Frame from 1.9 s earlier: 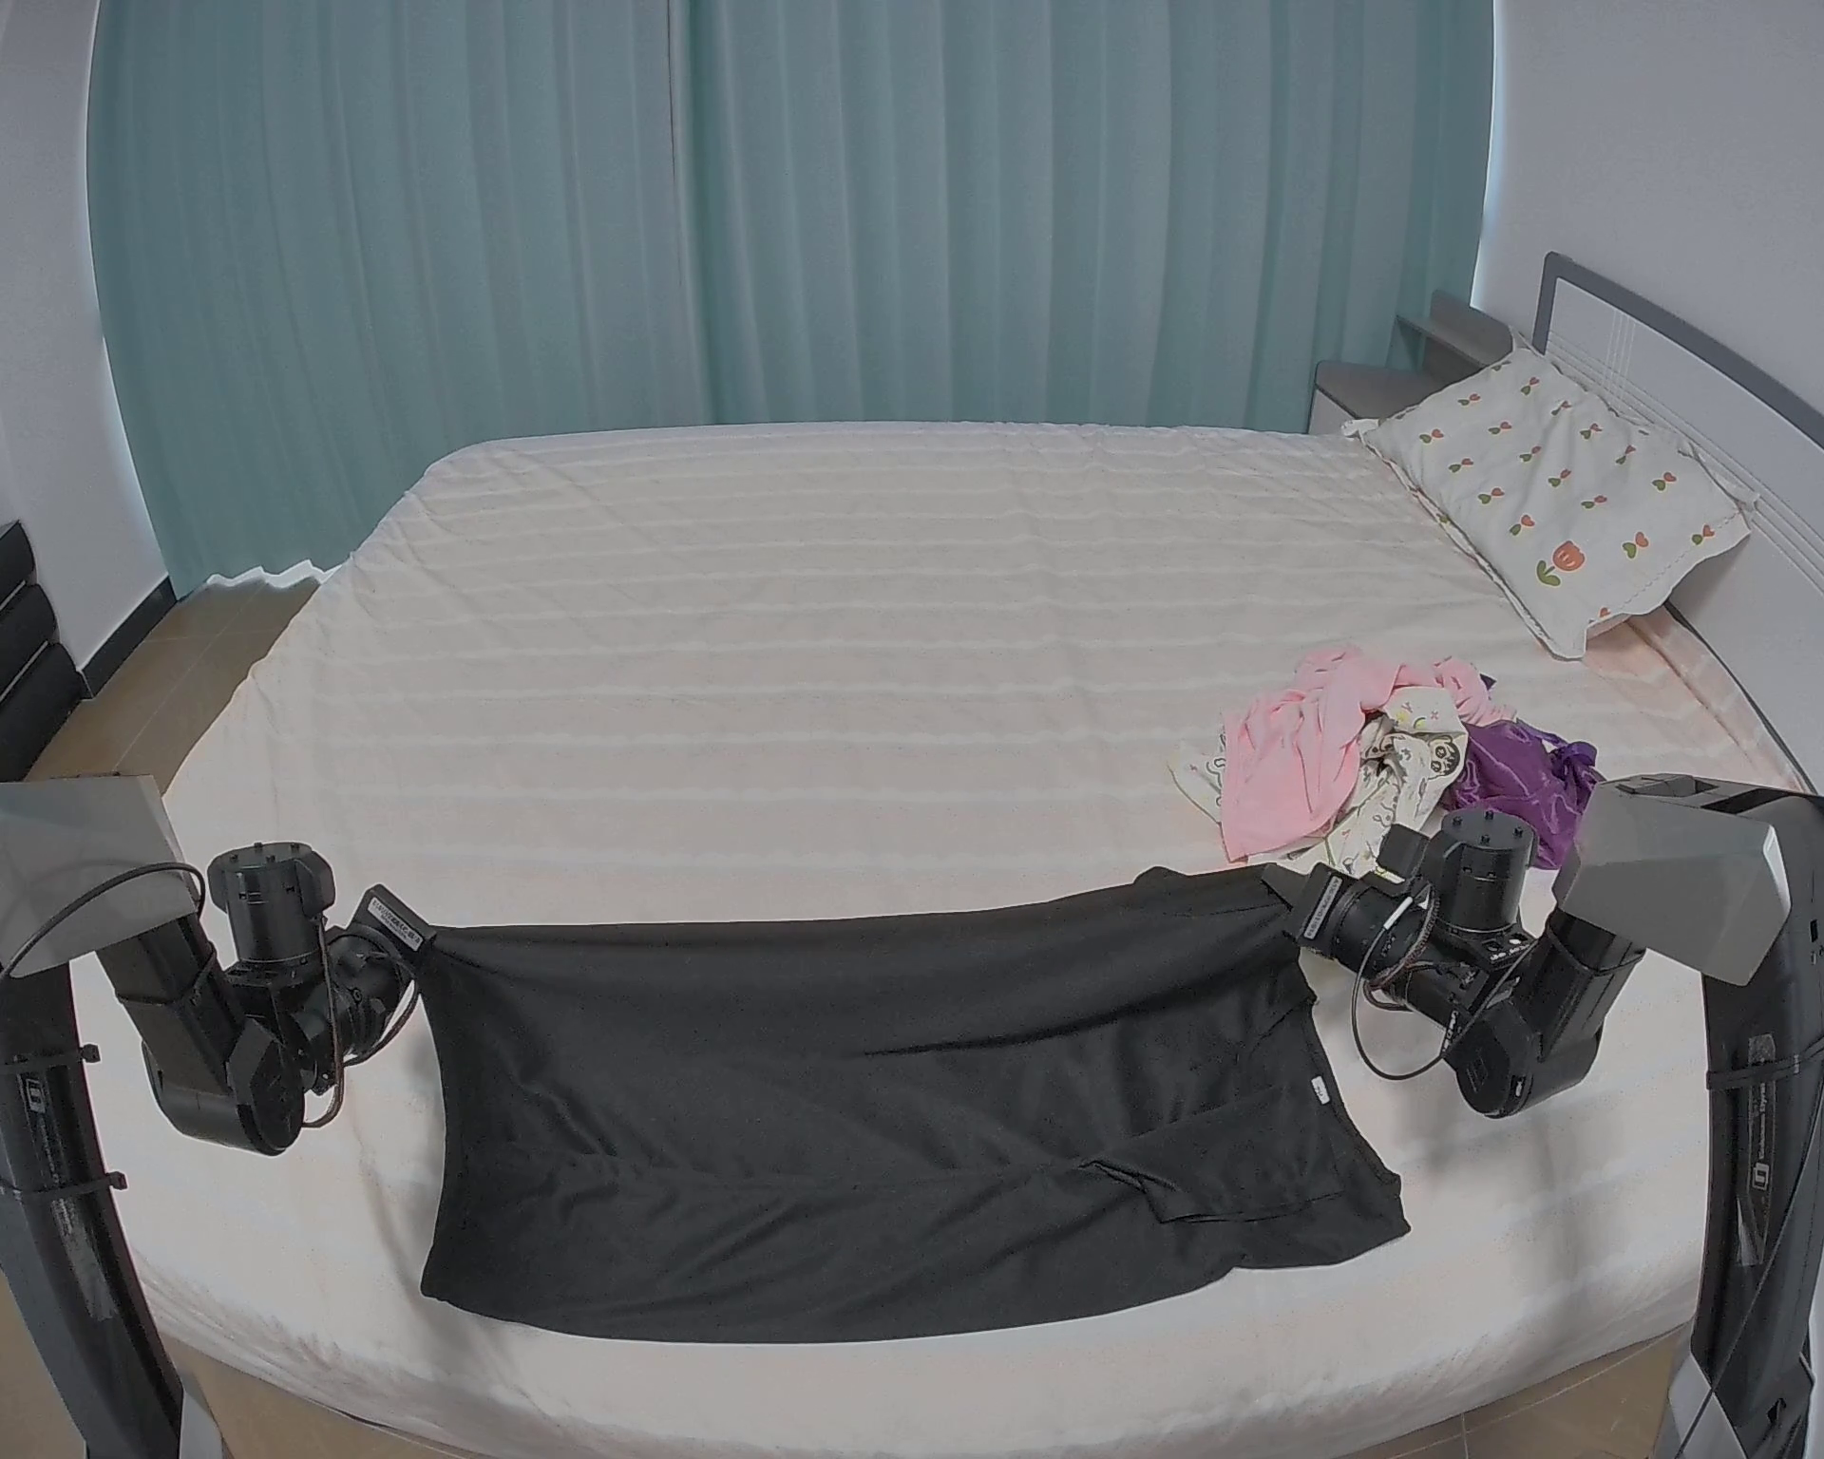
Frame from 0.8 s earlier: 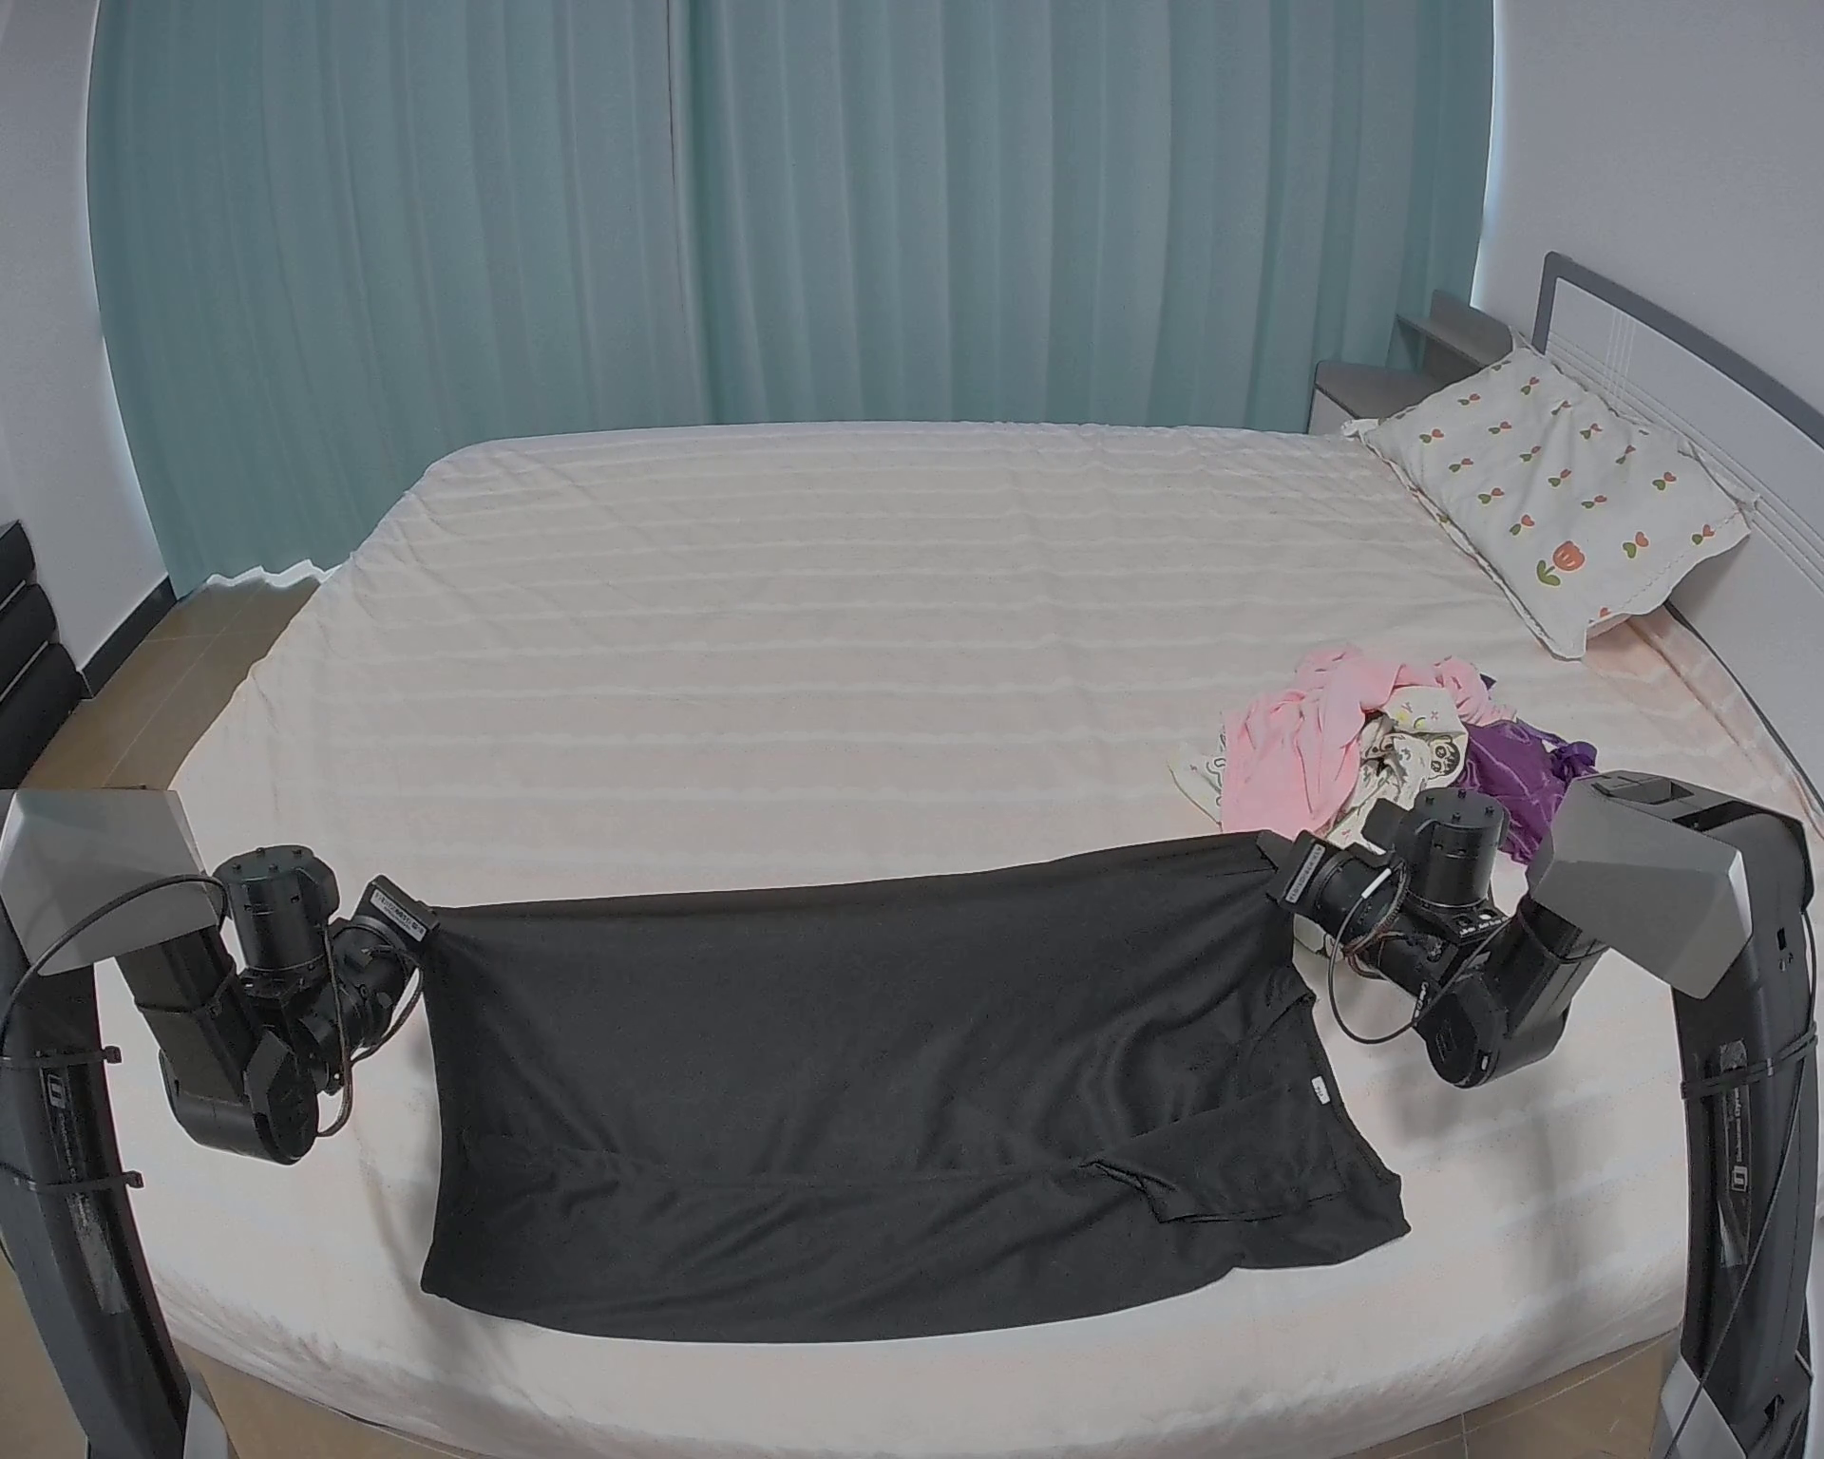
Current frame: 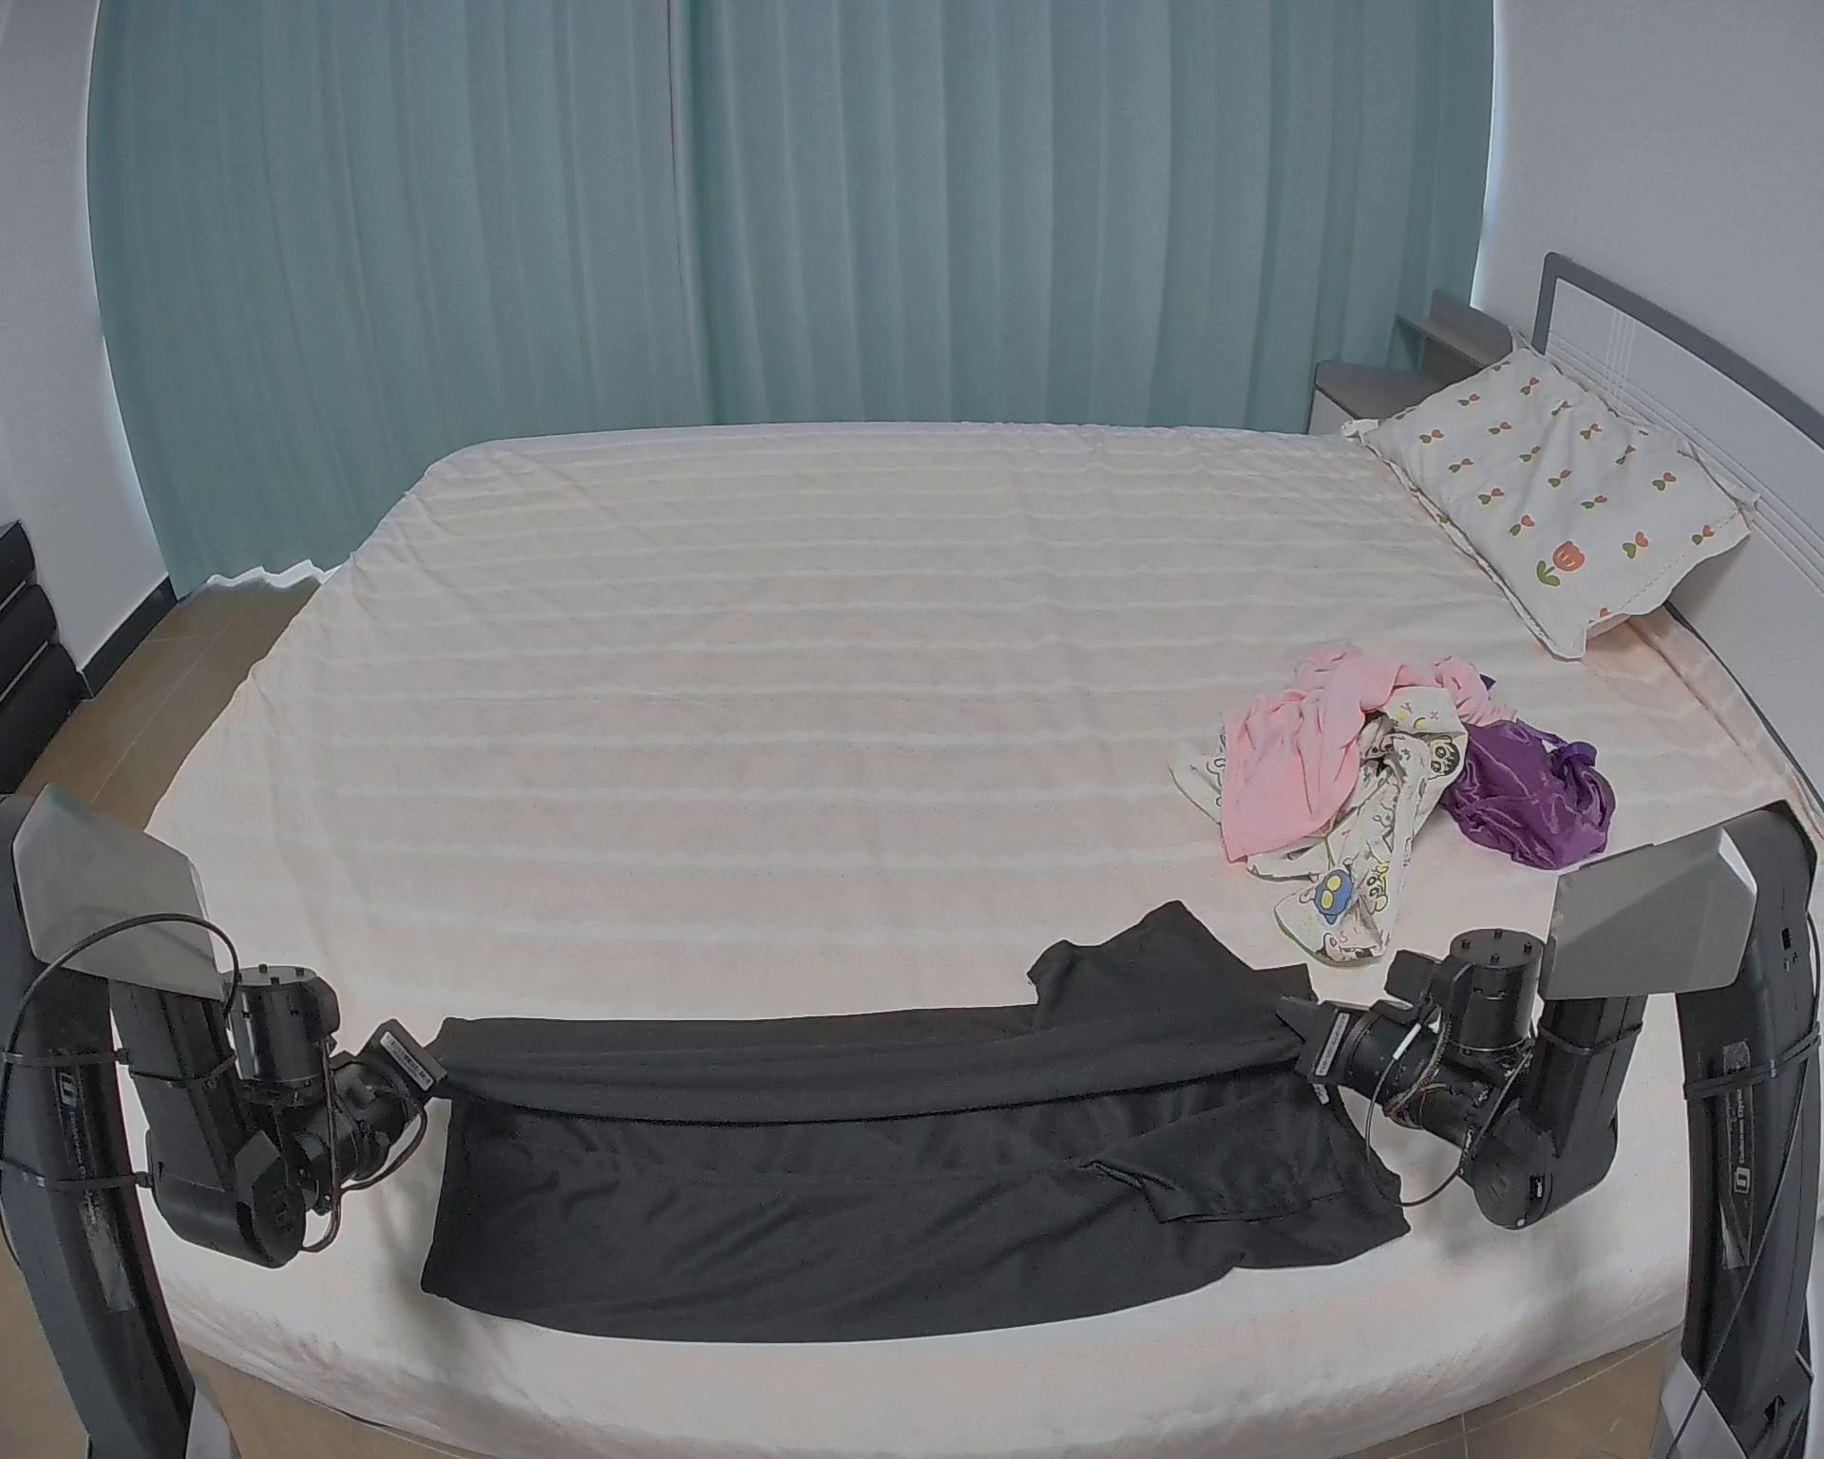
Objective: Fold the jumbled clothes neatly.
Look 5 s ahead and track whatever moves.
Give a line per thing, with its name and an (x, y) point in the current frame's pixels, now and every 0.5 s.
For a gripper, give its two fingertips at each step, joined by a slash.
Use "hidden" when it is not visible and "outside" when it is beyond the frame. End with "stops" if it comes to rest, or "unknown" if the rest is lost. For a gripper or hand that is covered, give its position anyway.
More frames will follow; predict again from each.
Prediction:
robot's left gripper: (423, 1064)/(426, 1060) (434, 1139)/(438, 1135) (392, 1201)/(470, 1138) (408, 1130)/(453, 1033) (426, 1143)/(470, 1046) (422, 1150)/(465, 1053) (417, 1132)/(460, 1034) (427, 1078)/(487, 996) (459, 1115)/(519, 1061) (469, 1111)/(474, 1108) (446, 1136)/(451, 1134)
robot's right gripper: (1290, 997)/(1295, 998) (1291, 1045)/(1297, 1046) (1278, 1001)/(1362, 1020) (1296, 969)/(1356, 1032) (1258, 1013)/(1311, 1066) (1304, 1062)/(1308, 1066) (1317, 1075)/(1333, 1087) (1285, 1041)/(1354, 1103) stops

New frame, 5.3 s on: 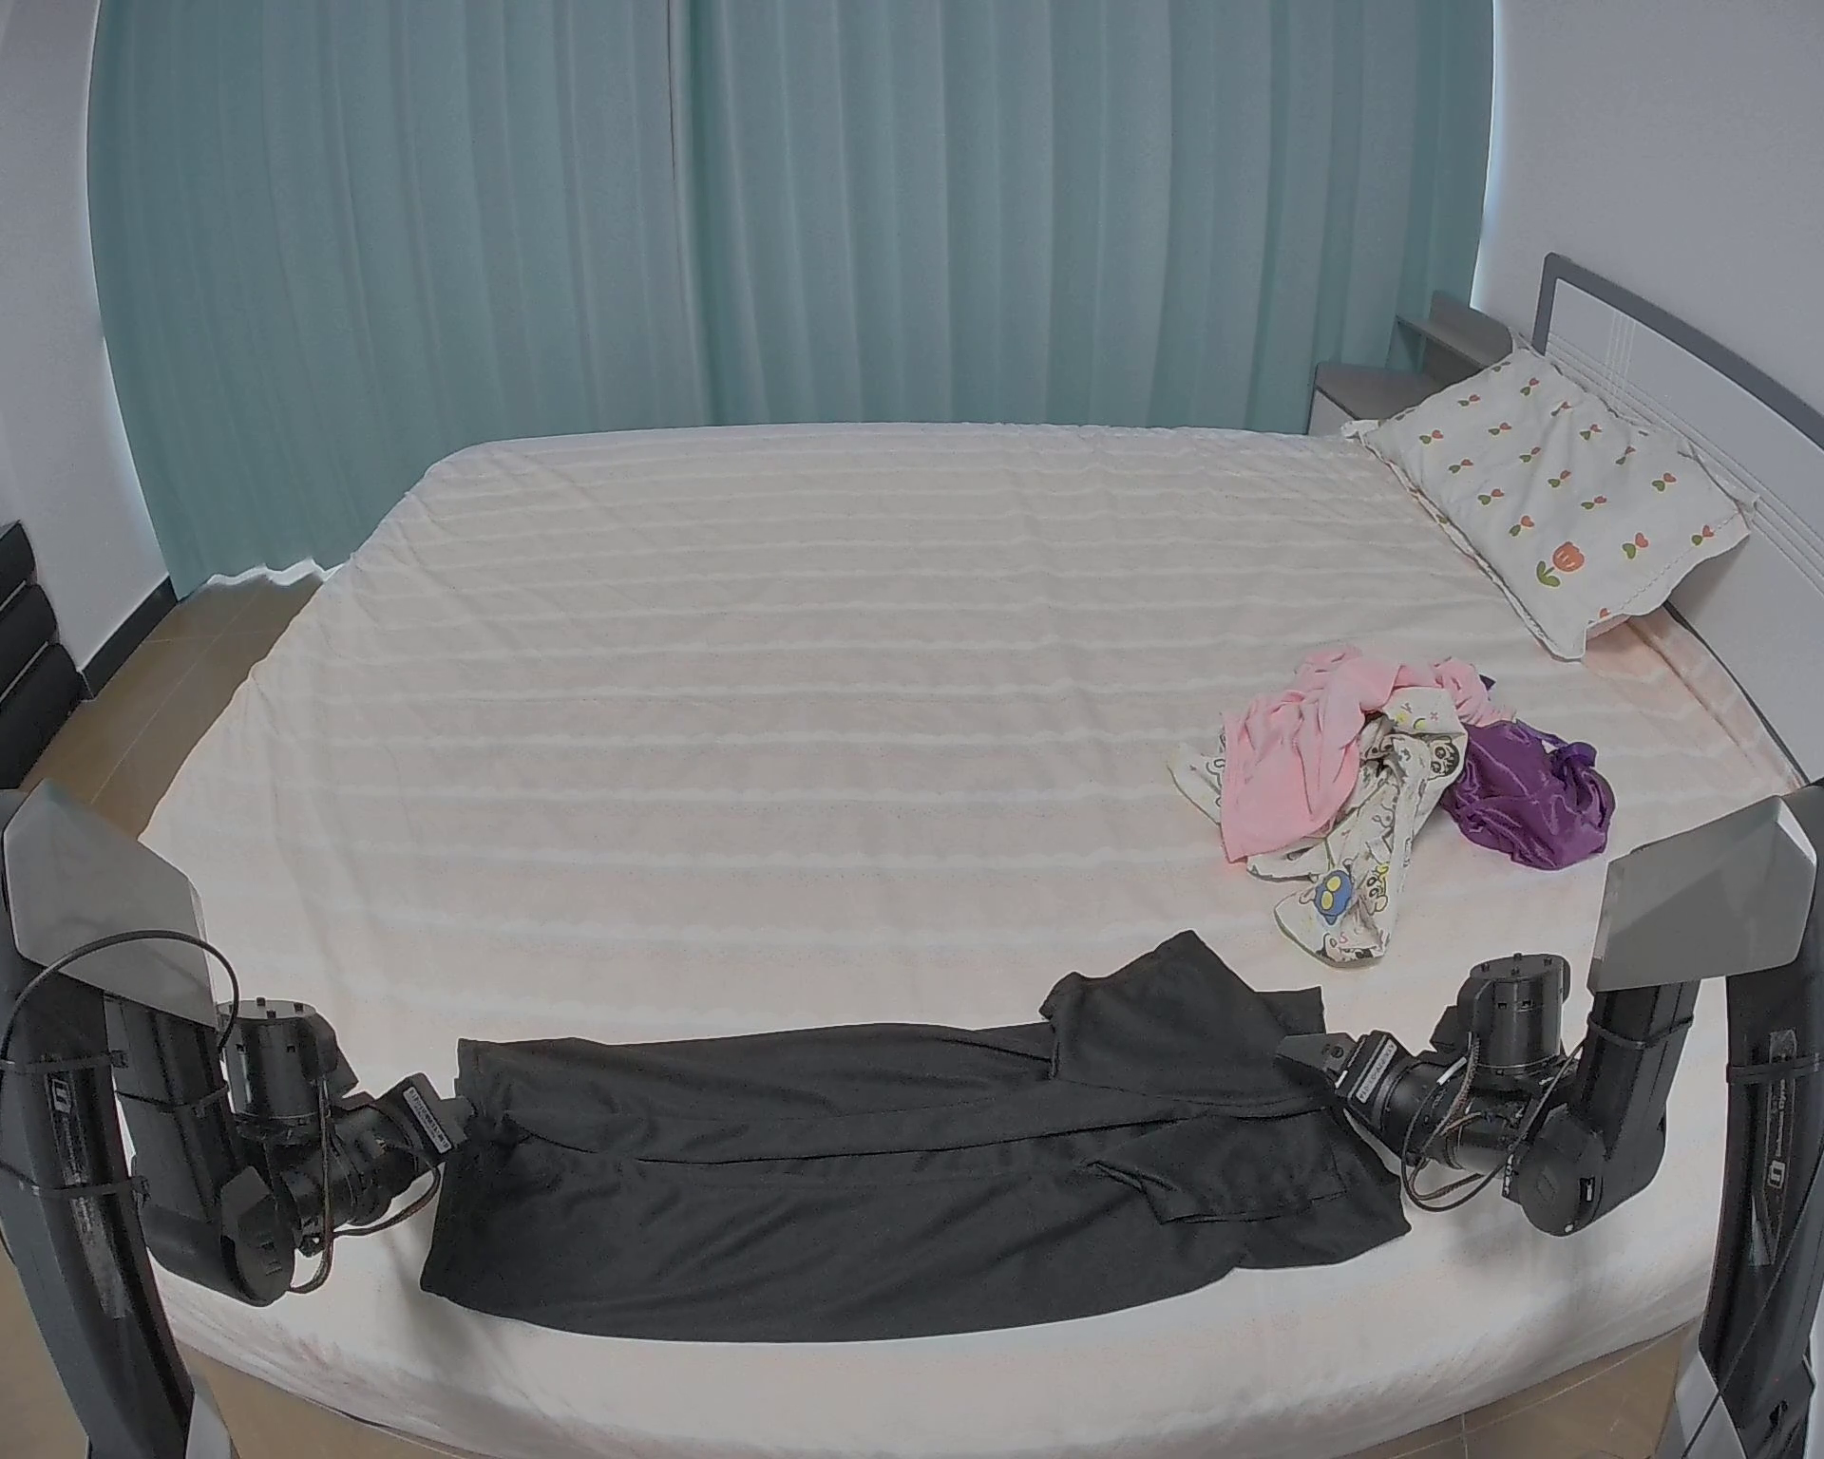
robot's left gripper: (445, 1118)/(461, 1107) (445, 1135)/(520, 1071) (421, 1114)/(493, 1045) (463, 1149)/(541, 1087) (480, 1126)/(485, 1122) (436, 1128)/(441, 1124) (425, 1154)/(466, 1121) (406, 1063)/(468, 982) (449, 1057)/(522, 996) (475, 1044)/(479, 1040) (472, 1047)/(476, 1043)
robot's right gripper: (1290, 1045)/(1358, 1108) (1287, 1049)/(1355, 1111) (1287, 1049)/(1355, 1111) (1286, 1048)/(1354, 1110) (1286, 1048)/(1354, 1110) (1287, 1049)/(1356, 1111) (1290, 1046)/(1358, 1109) (1323, 998)/(1387, 1065) (1317, 999)/(1381, 1066) (1301, 969)/(1367, 1035) (1260, 954)/(1330, 1014)

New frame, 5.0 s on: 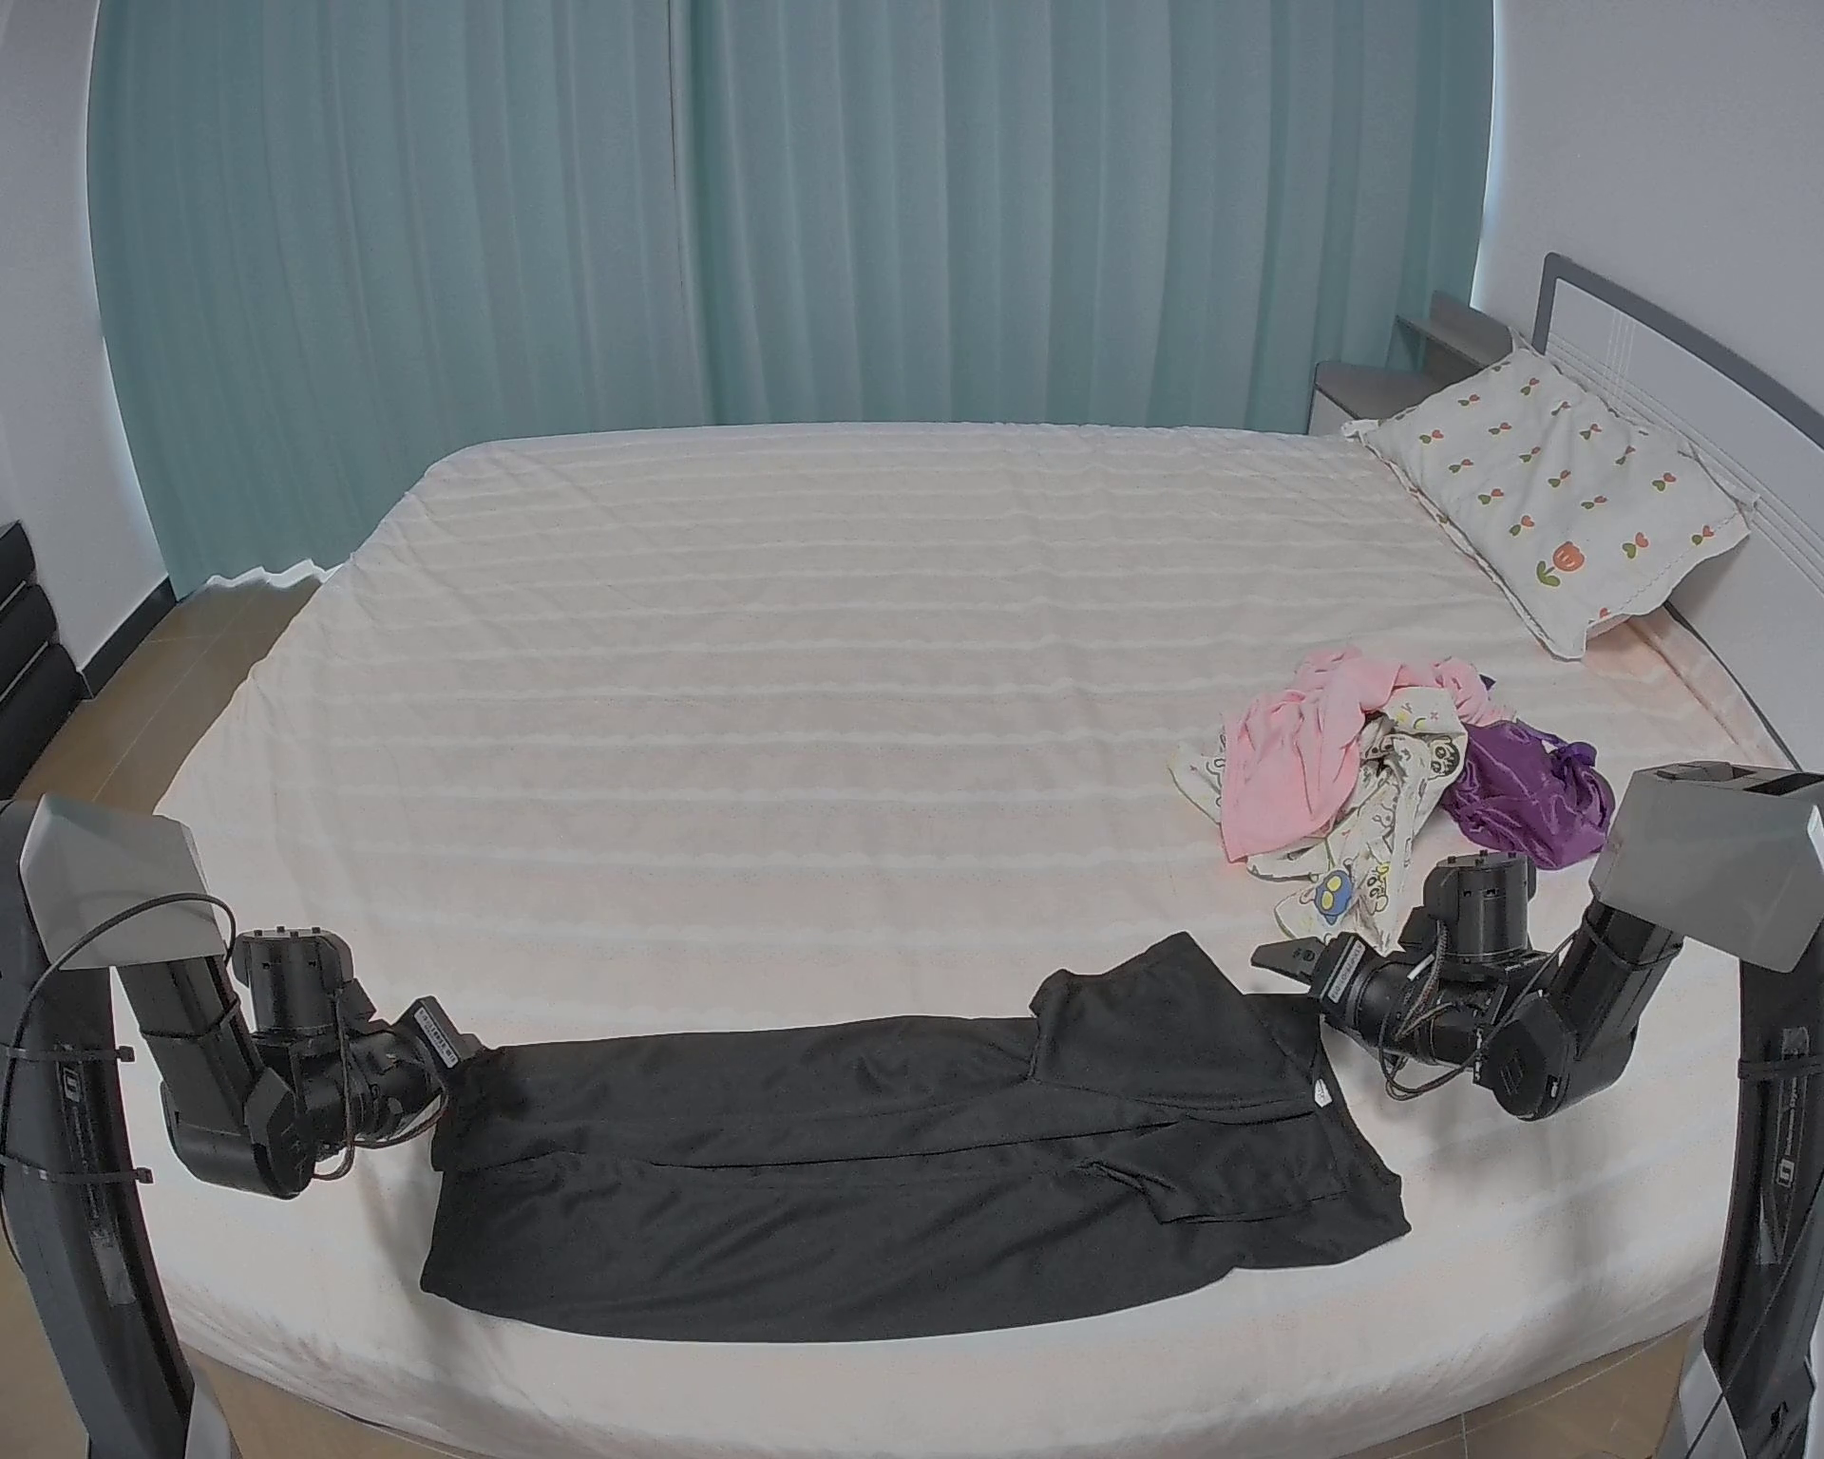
black T-shirt: (912, 1163) (914, 1157) (915, 1154) (915, 1154) (915, 1154) (915, 1154) (915, 1154) (917, 1156) (918, 1157) (911, 1157) (869, 1160)
robot's left gripper: (472, 1047)/(476, 1043) (462, 1048)/(465, 1045) (451, 1052)/(455, 1048) (450, 1052)/(454, 1048) (420, 1083)/(482, 1007) (411, 1070)/(468, 988) (411, 1069)/(468, 987) (411, 1069)/(468, 987) (444, 1017)/(504, 929) (524, 1039)/(593, 951) (555, 1058)/(629, 974)
robot's right gripper: (1260, 954)/(1330, 1014) (1299, 968)/(1303, 972) (1312, 933)/(1315, 937) (1296, 922)/(1334, 970) (1287, 912)/(1341, 987) (1216, 955)/(1295, 991) (1219, 1009)/(1249, 1015) (1268, 1052)/(1272, 1053) (1265, 1054)/(1270, 1054) (1255, 1052)/(1259, 1054) (1252, 1040)/(1256, 1041)

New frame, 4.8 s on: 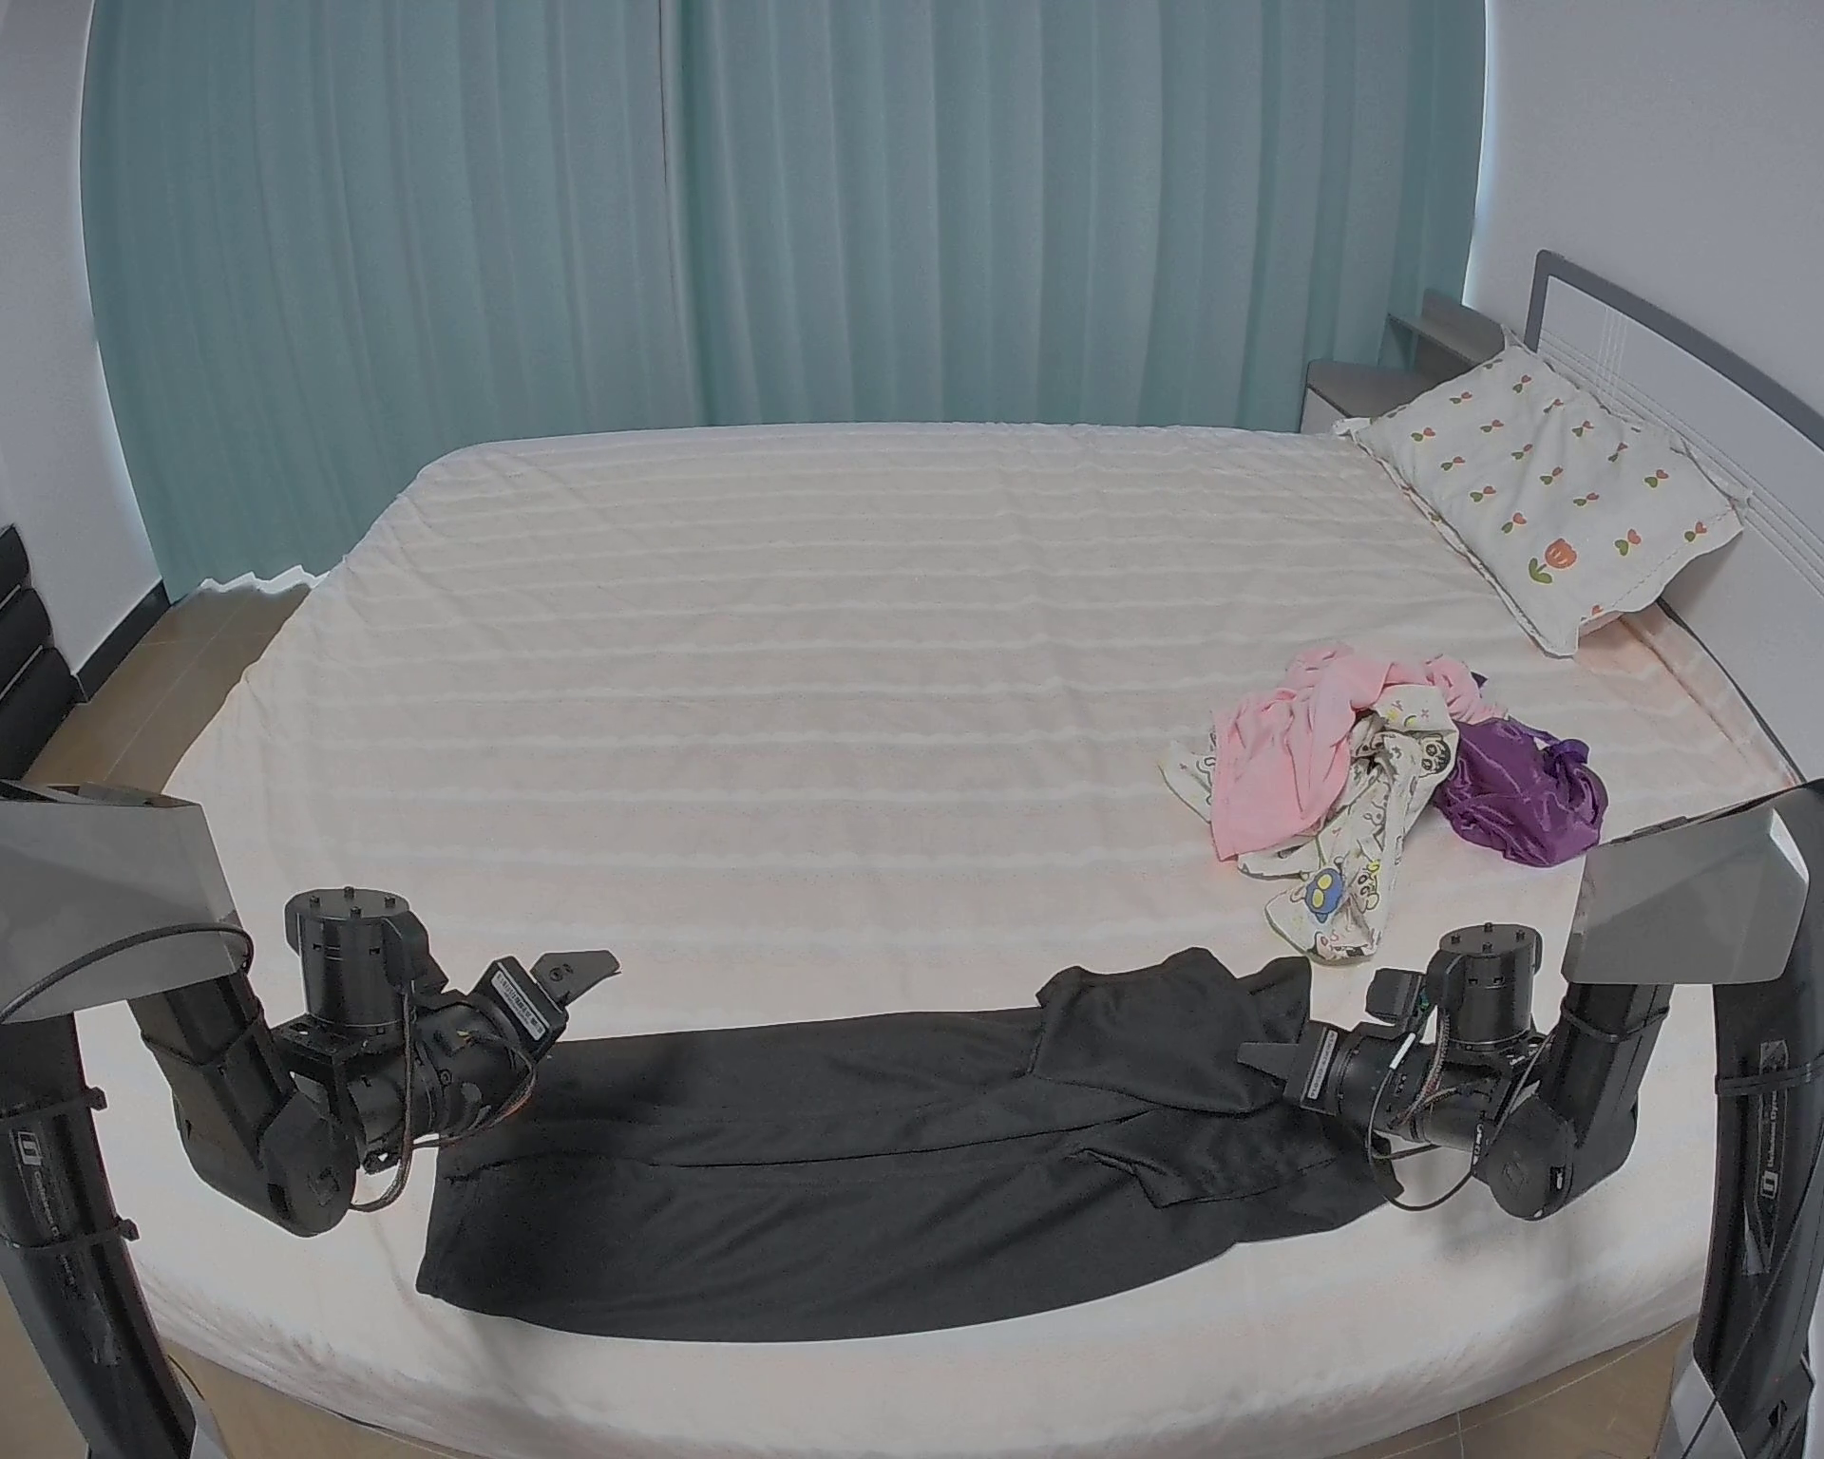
black T-shirt: (906, 1157) (807, 1163) (798, 1180) stops
robot's left gripper: (541, 1050)/(614, 965) (582, 1068)/(659, 986) (535, 1044)/(618, 967) (412, 1047)/(499, 987) (366, 1075)/(457, 1026) (388, 1067)/(405, 1057) (353, 1046)/(358, 1042) (368, 1072)/(425, 1020) (395, 1087)/(454, 1037) (379, 1074)/(383, 1071) (359, 1077)/(369, 1066)
robot's right gripper: (1251, 1046)/(1255, 1047) (1232, 1053)/(1235, 1054) (1181, 1048)/(1250, 1071) (1246, 1032)/(1314, 1065) (1252, 1036)/(1320, 1070) (1251, 1037)/(1319, 1071) (1249, 1037)/(1317, 1071) (1246, 1041)/(1314, 1075) stops

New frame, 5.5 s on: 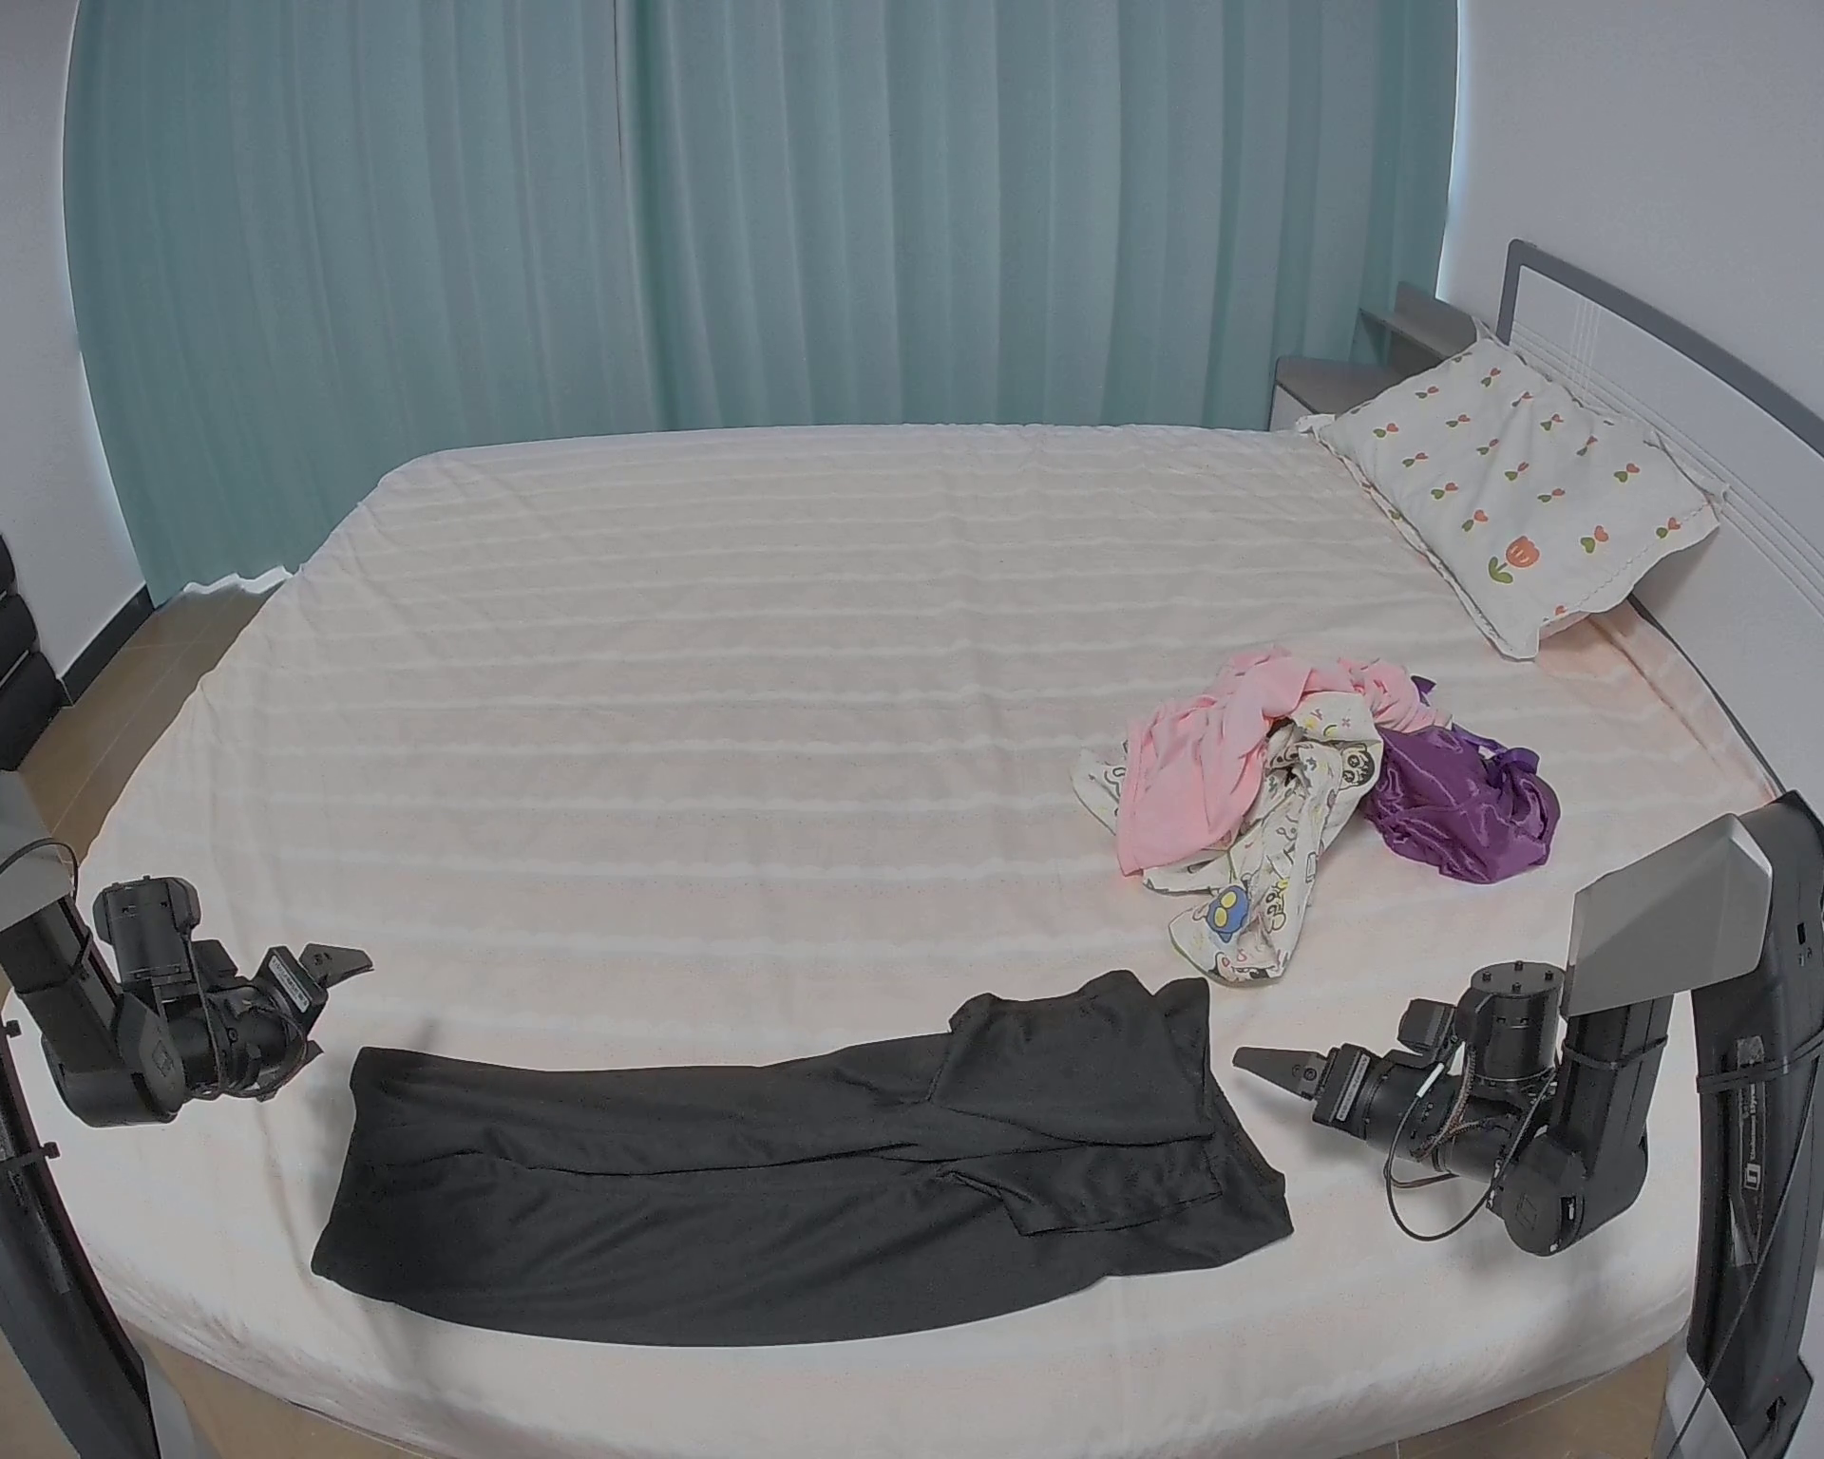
black T-shirt: (789, 1174) (788, 1149) (771, 1128) (707, 1130) (695, 1137) (683, 1144) stops
robot's left gripper: (318, 1047)/(367, 964) (415, 1038)/(489, 956) (539, 1036)/(622, 950) (637, 1058)/(734, 981) (717, 1050)/(820, 980) (759, 1115)/(872, 1055) (772, 1145)/(891, 1089) (752, 1102)/(866, 1035) (790, 1085)/(893, 1010) (797, 1147)/(910, 1083) (777, 1121)/(889, 1054)

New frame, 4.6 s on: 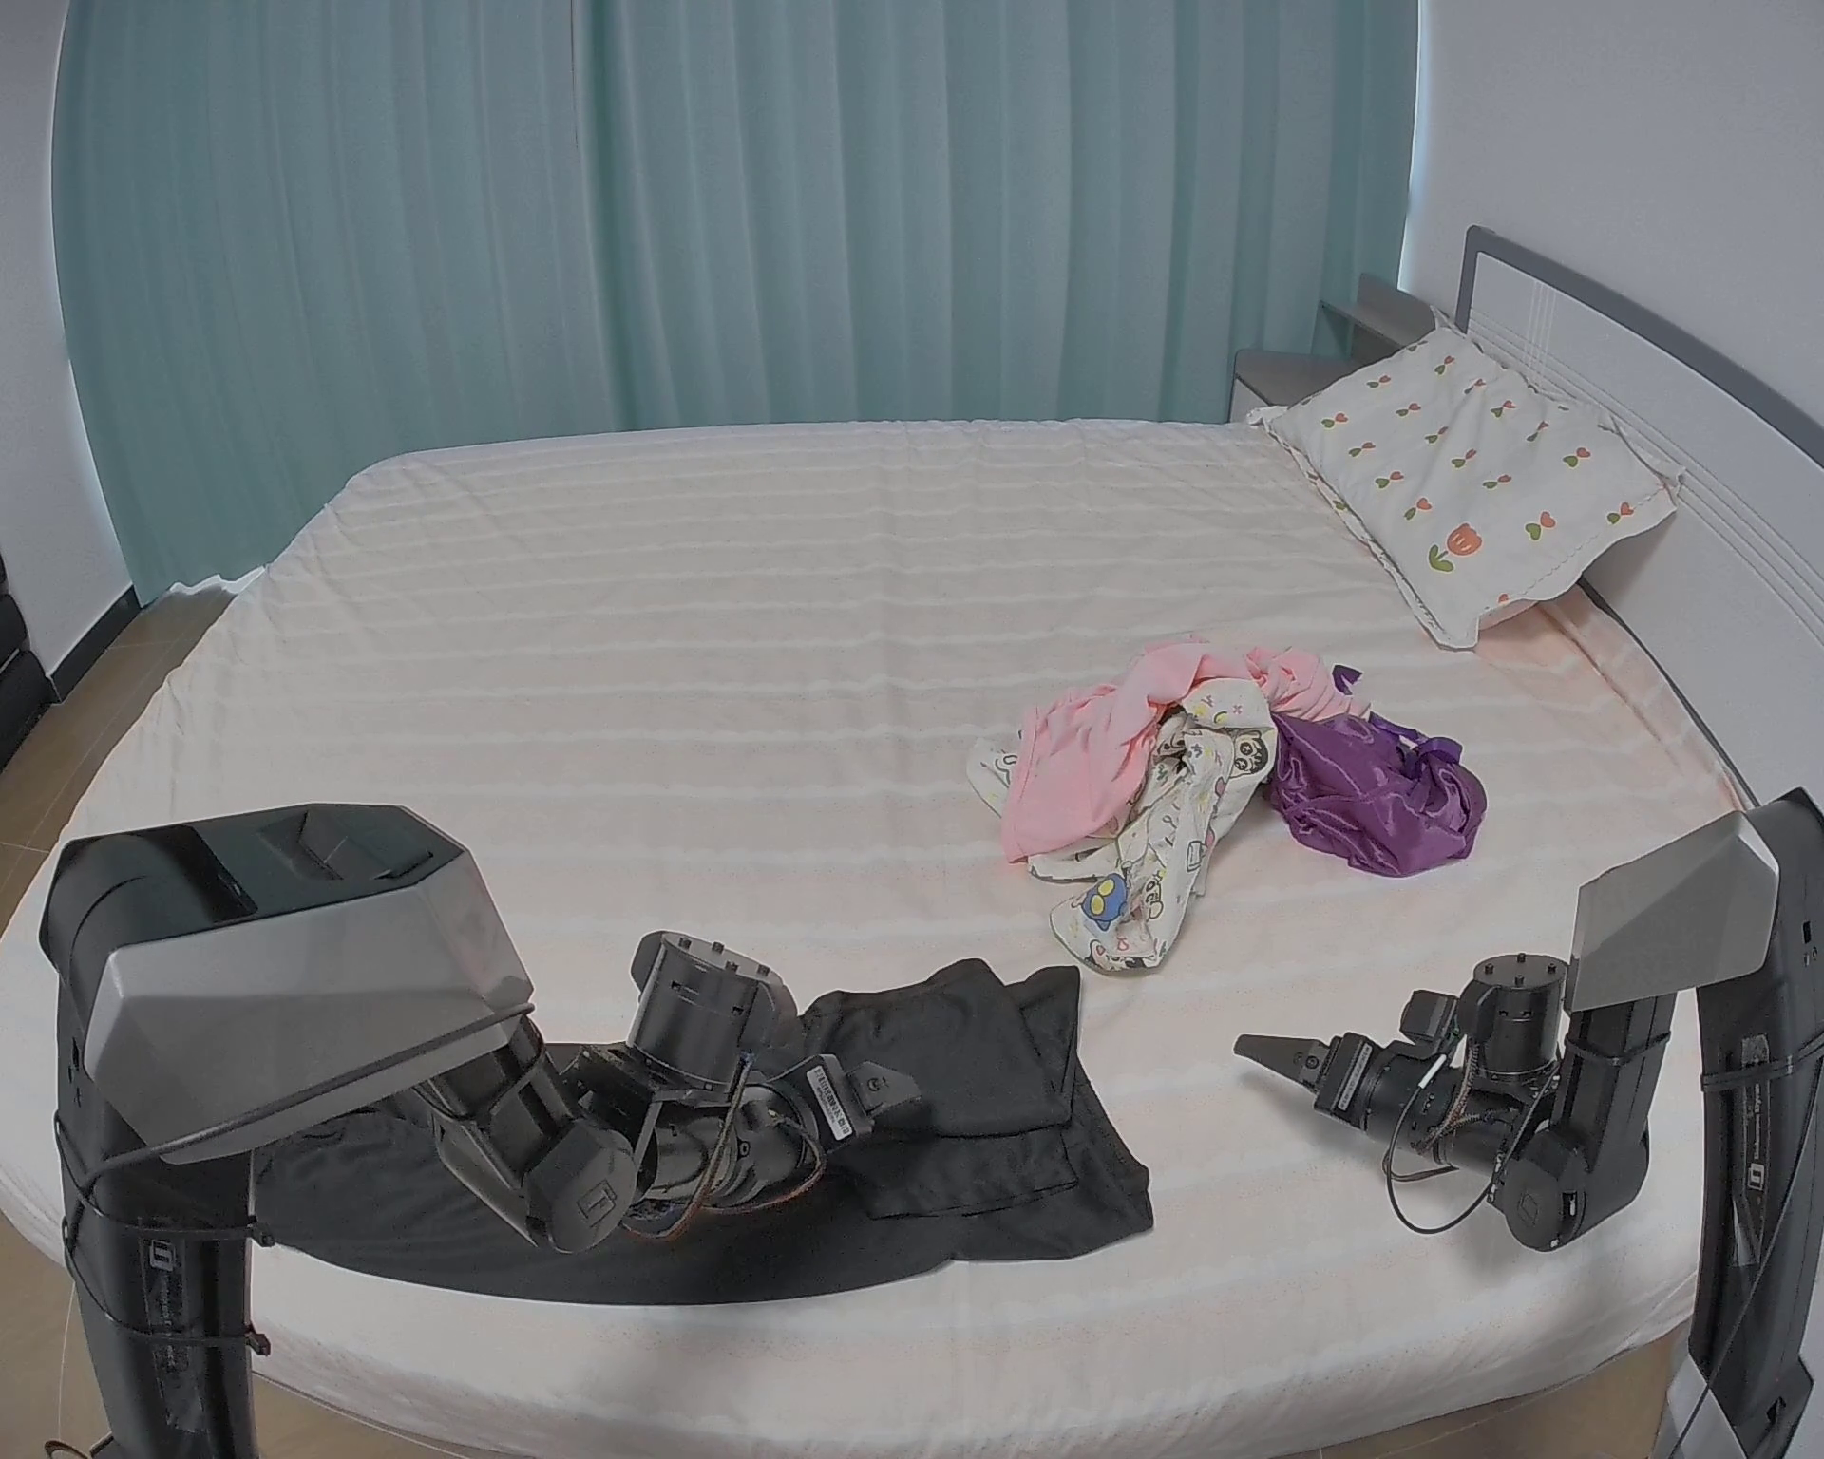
black T-shirt: (681, 1146) (681, 1146) (681, 1146) (691, 1143) (778, 1148) (839, 1150) (865, 1121) (866, 1091) stops
robot's left gripper: (794, 1152)/(908, 1089) (760, 1111)/(871, 1042) (629, 1119)/(724, 1039) (527, 1101)/(601, 1008) (483, 1084)/(558, 991) (451, 1132)/(516, 1036) (454, 1148)/(519, 1052) (460, 1142)/(523, 1048) (462, 1150)/(525, 1056) stops
robot's right gripper: (1243, 1040)/(1309, 1076) (1242, 1040)/(1308, 1076) (1238, 1041)/(1304, 1078) (1233, 1043)/(1300, 1079) (1235, 1017)/(1303, 1053) (1189, 1043)/(1265, 1074) (1196, 1049)/(1269, 1106) (1174, 1060)/(1246, 1119) (1196, 1082)/(1220, 1101) (1213, 1096)/(1217, 1100) (1204, 1082)/(1223, 1100)

